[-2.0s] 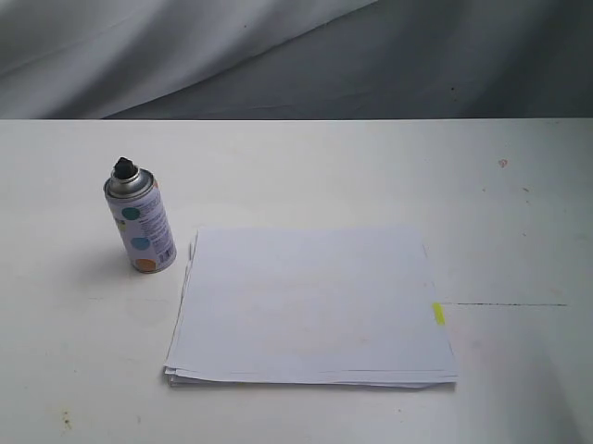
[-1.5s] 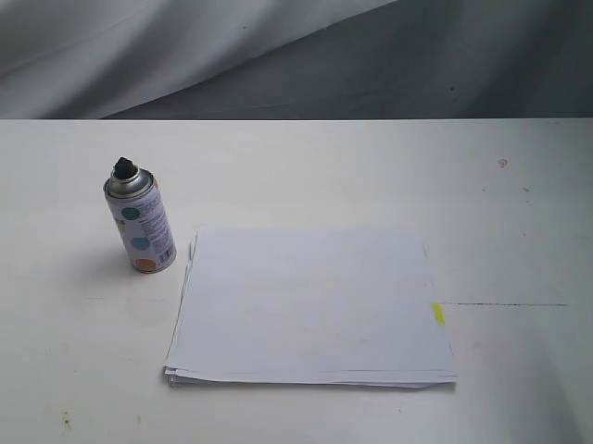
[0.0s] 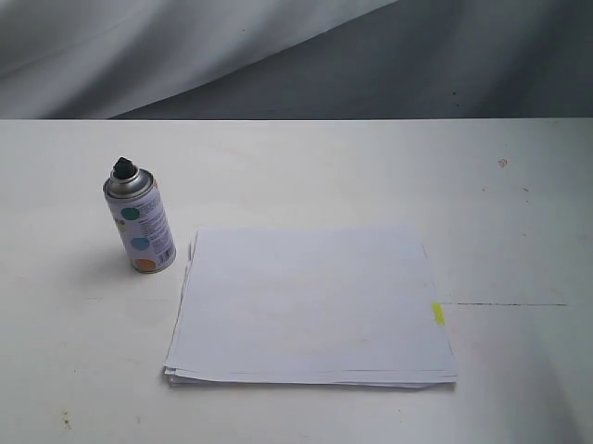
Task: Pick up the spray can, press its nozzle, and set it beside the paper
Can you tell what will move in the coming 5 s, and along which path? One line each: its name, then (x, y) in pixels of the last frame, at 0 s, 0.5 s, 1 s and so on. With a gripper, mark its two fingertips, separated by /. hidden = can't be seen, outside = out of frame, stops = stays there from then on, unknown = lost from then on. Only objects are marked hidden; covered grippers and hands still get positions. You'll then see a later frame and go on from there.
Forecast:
robot's left gripper: outside outside (64, 191)/(64, 191) (80, 196)/(80, 196) (80, 240)/(80, 240) (110, 268)/(110, 268) (129, 277)/(129, 277) (137, 253)/(137, 253) (142, 249)/(142, 249) (109, 254)/(175, 259) (107, 248)/(174, 254)

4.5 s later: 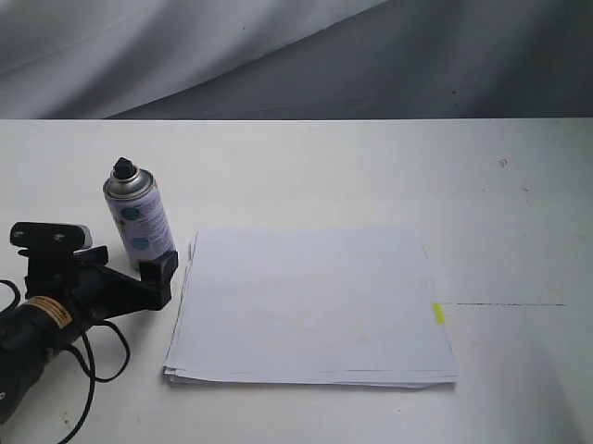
robot's left gripper: (109, 254)/(175, 259) (107, 248)/(174, 254) (113, 228)/(179, 237) (122, 226)/(185, 235) (142, 226)/(201, 241) (131, 228)/(190, 240) (141, 223)/(197, 236) (146, 223)/(195, 234) (153, 224)/(191, 234) (145, 220)/(199, 232) (146, 211)/(200, 222)

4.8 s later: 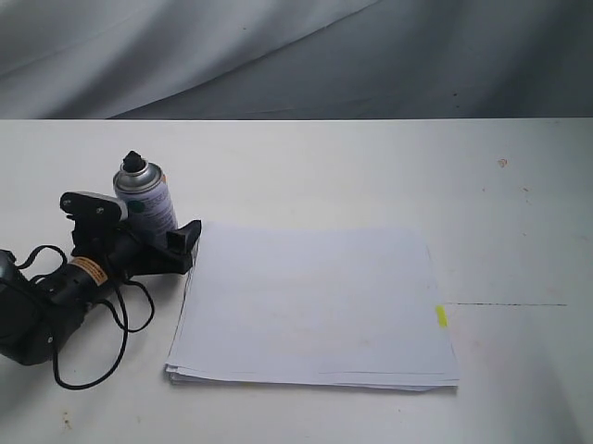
spray can with colored dots: (148, 212) (148, 212) (148, 212) (148, 212) (148, 212) (147, 210) (143, 204) (131, 185) (151, 209) (164, 227) (172, 228)
robot's left gripper: (145, 213)/(200, 224) (146, 210)/(200, 222) (145, 209)/(199, 220) (146, 196)/(201, 210) (140, 197)/(195, 209) (148, 199)/(186, 208) (149, 199)/(187, 207) (144, 179)/(184, 191) (138, 204)/(181, 220) (163, 228)/(205, 248) (184, 217)/(224, 238)

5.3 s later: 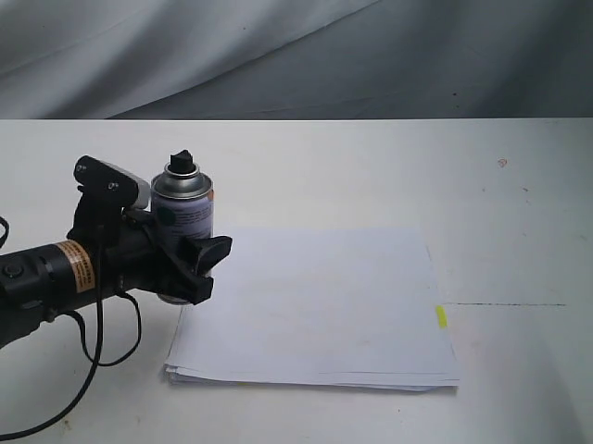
spray can with colored dots: (183, 231) (179, 234) (197, 217) (215, 199) (218, 195) (212, 196) (215, 188) (226, 196) (231, 194) (234, 188) (237, 181)
robot's left gripper: (191, 225)/(230, 246) (185, 230)/(225, 250) (188, 229)/(228, 249) (216, 192)/(256, 218) (221, 187)/(259, 218) (207, 191)/(245, 223) (211, 164)/(237, 210) (219, 180)/(241, 228) (216, 189)/(241, 235) (227, 190)/(262, 224) (232, 176)/(271, 205)
robot's right gripper: outside outside outside outside outside outside outside outside (534, 226)/(534, 226) (538, 194)/(538, 194) (538, 192)/(538, 192)

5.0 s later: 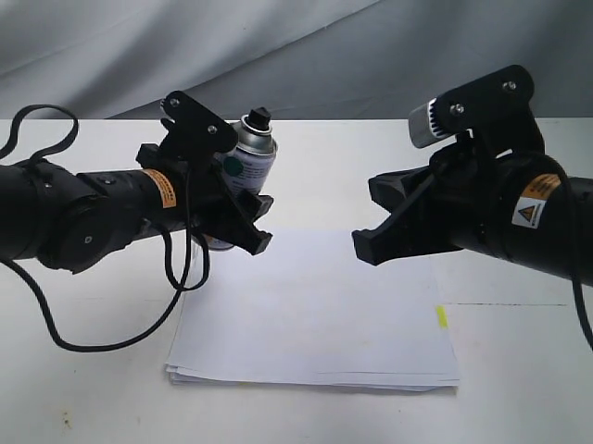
spray can with colored dots: (237, 181) (239, 195) (240, 208) (239, 211) (238, 206) (226, 204) (220, 207) (201, 209) (209, 215) (224, 222) (231, 228)
robot's left gripper: (232, 176)/(271, 205) (240, 192)/(278, 223) (229, 199)/(265, 232) (237, 201)/(268, 238) (232, 203)/(263, 240) (221, 193)/(257, 226) (204, 184)/(238, 223) (176, 199)/(215, 234) (193, 199)/(228, 236) (200, 208)/(235, 246) (209, 213)/(242, 252)
robot's right gripper: (538, 192)/(538, 192) (538, 195)/(538, 195) (537, 197)/(537, 197) (537, 197)/(537, 197) (537, 197)/(537, 197) (537, 197)/(537, 197) (537, 197)/(537, 197) (537, 197)/(537, 197) (537, 197)/(537, 197) (537, 197)/(537, 197) (545, 165)/(545, 165)

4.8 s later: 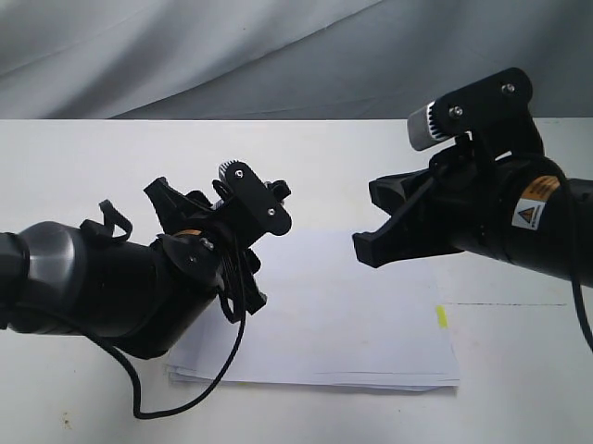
spray can with colored dots: (230, 228) (233, 229) (239, 215) (239, 215) (238, 215) (244, 218) (248, 219) (247, 219) (246, 218) (227, 192) (187, 133)
robot's left gripper: (207, 212)/(241, 251) (210, 213)/(242, 253) (215, 195)/(247, 235) (212, 197)/(244, 237) (211, 199)/(243, 239) (226, 202)/(256, 244) (226, 201)/(256, 243) (223, 200)/(254, 242) (223, 200)/(253, 241) (210, 199)/(243, 239) (225, 175)/(264, 212)
robot's right gripper: (538, 195)/(538, 195) (549, 158)/(549, 158) (541, 188)/(541, 188) (588, 149)/(588, 149) (524, 163)/(524, 163) (482, 162)/(482, 162) (462, 164)/(462, 164) (460, 171)/(460, 171) (459, 171)/(459, 171) (541, 141)/(541, 141) outside

